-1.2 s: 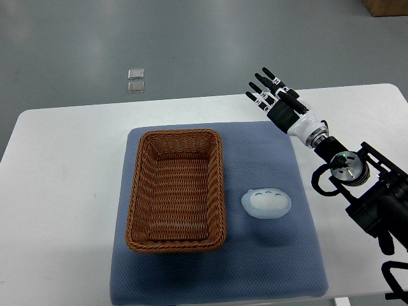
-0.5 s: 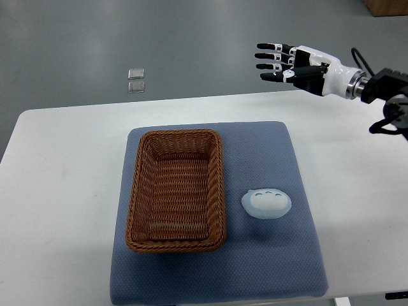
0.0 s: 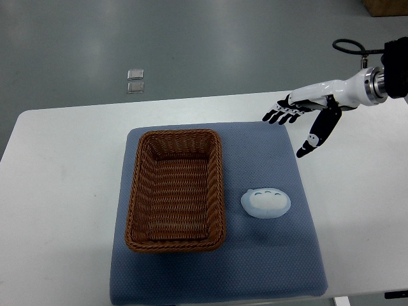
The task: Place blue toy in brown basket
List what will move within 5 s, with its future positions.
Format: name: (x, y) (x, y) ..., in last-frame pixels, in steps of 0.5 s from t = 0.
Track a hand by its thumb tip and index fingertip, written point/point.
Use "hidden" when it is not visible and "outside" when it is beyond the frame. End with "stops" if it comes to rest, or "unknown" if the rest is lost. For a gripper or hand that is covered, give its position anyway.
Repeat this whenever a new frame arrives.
light blue plush toy: (266, 203) (266, 203) (266, 203) (266, 202) (261, 188) (250, 155) (194, 156) (171, 177) (171, 183) stops
black and white robot hand: (298, 156)/(263, 120) (292, 187)/(259, 153) (282, 206)/(251, 173) (273, 217)/(245, 184) (263, 204)/(242, 173) (247, 161)/(238, 133) (188, 160)/(182, 133) (164, 184)/(159, 157) (169, 190)/(152, 160) (169, 143)/(149, 107) (227, 116)/(210, 86)

